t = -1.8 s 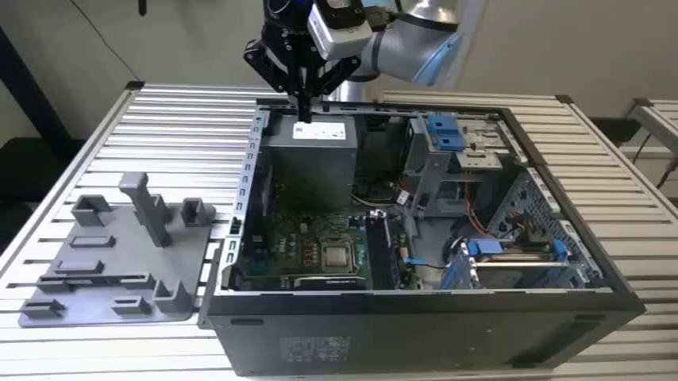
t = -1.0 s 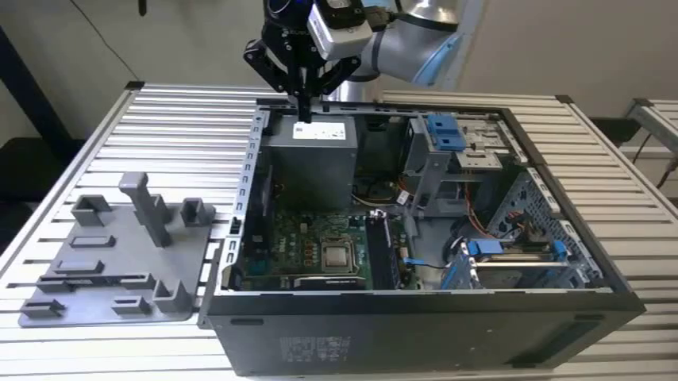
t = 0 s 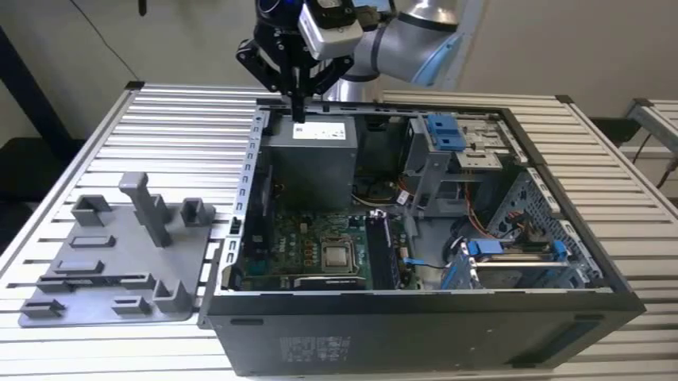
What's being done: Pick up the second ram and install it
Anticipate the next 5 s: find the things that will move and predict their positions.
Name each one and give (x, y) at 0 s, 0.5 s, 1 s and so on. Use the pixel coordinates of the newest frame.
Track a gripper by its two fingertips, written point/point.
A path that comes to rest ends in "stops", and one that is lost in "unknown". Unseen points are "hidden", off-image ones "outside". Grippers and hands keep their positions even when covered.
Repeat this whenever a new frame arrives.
gripper: (301, 117)/(300, 117) (294, 117)/(293, 117) (291, 117)/(290, 117) (287, 118)/(287, 118) (282, 118)/(281, 118) (274, 118)/(274, 118) (269, 118)/(269, 118) (264, 119)/(264, 119) (261, 119)/(260, 119) (257, 120)/(256, 120) (253, 120)/(253, 120)

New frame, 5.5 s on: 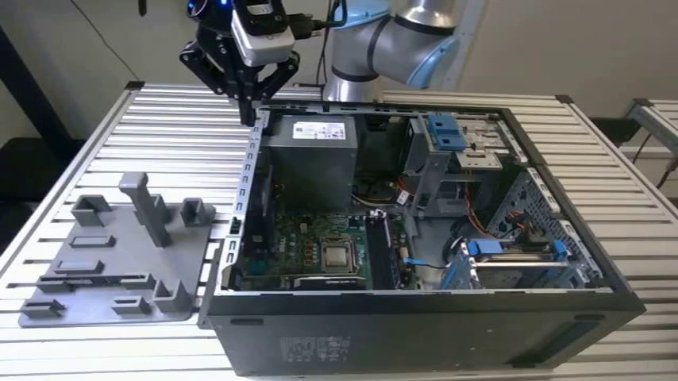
gripper: (250, 121)/(250, 121) (244, 121)/(244, 121) (240, 121)/(240, 121) (238, 122)/(237, 122) (236, 123)/(235, 123) (234, 124)/(233, 124) (226, 124)/(226, 124) (213, 124)/(213, 124) (203, 125)/(202, 125) (198, 125)/(197, 125) (189, 126)/(189, 126)

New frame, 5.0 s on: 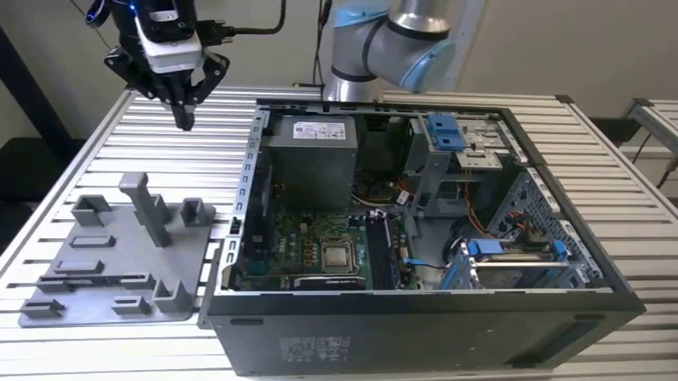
gripper: (189, 126)/(189, 126) (173, 126)/(172, 126) (154, 126)/(154, 126) (136, 126)/(136, 126) (119, 126)/(118, 126) (101, 126)/(100, 126) (86, 127)/(85, 127) (78, 128)/(78, 128) (75, 129)/(75, 129) (72, 133)/(71, 133) (66, 143)/(66, 143)

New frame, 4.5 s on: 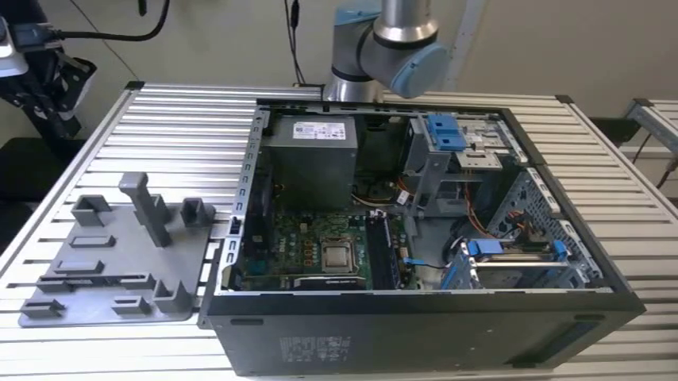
gripper: (72, 133)/(71, 133) (66, 143)/(66, 143) (62, 151)/(61, 151) (57, 157)/(57, 157) (52, 164)/(52, 164) (48, 170)/(48, 170) (42, 179)/(41, 179) (35, 190)/(35, 190) (35, 195)/(34, 195) stops

